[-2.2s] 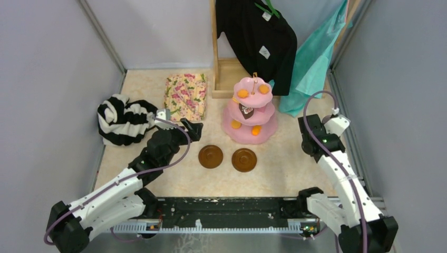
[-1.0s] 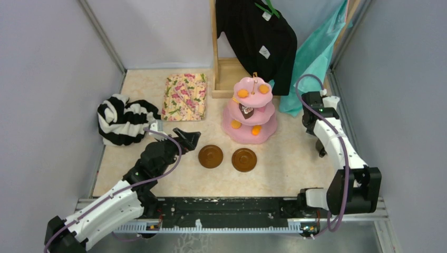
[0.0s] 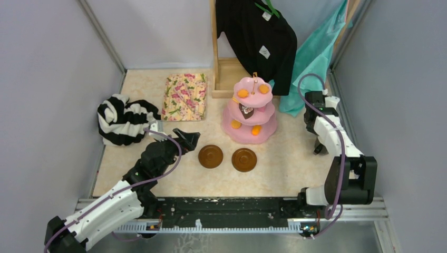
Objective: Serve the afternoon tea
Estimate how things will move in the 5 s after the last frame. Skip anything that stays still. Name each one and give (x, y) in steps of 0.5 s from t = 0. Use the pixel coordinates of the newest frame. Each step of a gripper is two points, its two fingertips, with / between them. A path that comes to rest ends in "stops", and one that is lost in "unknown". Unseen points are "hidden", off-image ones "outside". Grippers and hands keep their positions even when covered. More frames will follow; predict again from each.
black mug with white interior: (323, 144) (317, 144) (304, 147) (287, 147) (282, 146) stops
robot's right gripper: (320, 133)/(321, 134) (317, 134)/(318, 134) (300, 137)/(300, 137) (280, 139)/(280, 139) (273, 136)/(276, 135) (272, 133)/(280, 132) (280, 126)/(290, 126) (283, 145)/(292, 147) (279, 151)/(288, 152) stops

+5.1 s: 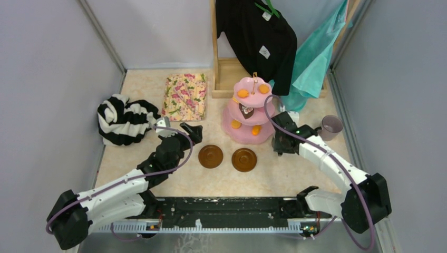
black mug with white interior: (281, 145) (281, 145) (283, 148) (281, 148) hidden (223, 146) (211, 144) (207, 145) stops
robot's left gripper: (186, 132)/(201, 126) (183, 133)/(197, 126) (182, 133)/(197, 126) (181, 134)/(195, 126) (178, 134)/(193, 126) (173, 135)/(187, 126) (170, 137)/(184, 127) stops
robot's right gripper: (279, 148)/(286, 149) (281, 149)/(283, 150) (284, 151)/(287, 152) (281, 152)/(284, 152) (269, 153)/(272, 152) (236, 157)/(239, 156) (216, 154)/(219, 153) (211, 154)/(214, 152) stops

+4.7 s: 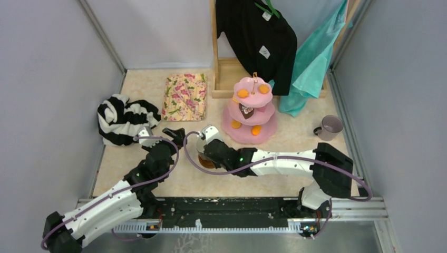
robot's right gripper: (212, 155)/(215, 153) (213, 155)/(215, 153) (213, 155)/(215, 154) (215, 156)/(217, 154) (214, 157)/(217, 155) (213, 159)/(218, 155) (212, 160)/(219, 155) (213, 159)/(221, 154) (215, 155)/(224, 149) (248, 141)/(259, 140) (281, 135)/(287, 138)

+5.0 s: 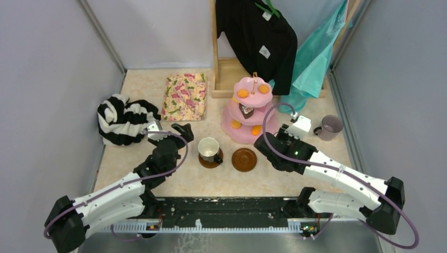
robot's right gripper: (283, 135)/(288, 138) (308, 134)/(311, 139) (312, 127)/(314, 132) (314, 124)/(319, 135) (316, 123)/(320, 134) (316, 128)/(319, 135) (318, 132)/(319, 134) (309, 134)/(311, 136) (296, 138)/(298, 140) (276, 149)/(279, 149) (254, 159)/(257, 159)

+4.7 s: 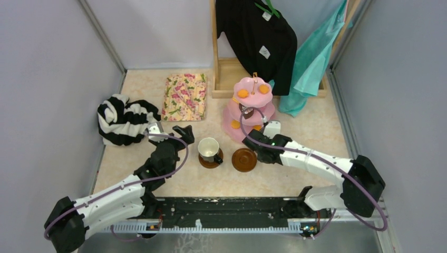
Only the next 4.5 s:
robot's left gripper: (173, 132)/(190, 125) (173, 133)/(190, 126) (173, 134)/(189, 127) (172, 134)/(189, 127) (173, 135)/(189, 128) (173, 135)/(190, 128) (173, 135)/(190, 128) (174, 134)/(190, 127) (177, 113)/(195, 105) (159, 92)/(177, 82)
robot's right gripper: (266, 155)/(268, 155) (248, 160)/(251, 160) (244, 163)/(247, 163) (246, 167)/(249, 167) (245, 167)/(248, 167) (244, 169)/(247, 169) (246, 170)/(248, 170) (238, 170)/(252, 168) (240, 146)/(261, 143) (309, 108)/(330, 121)

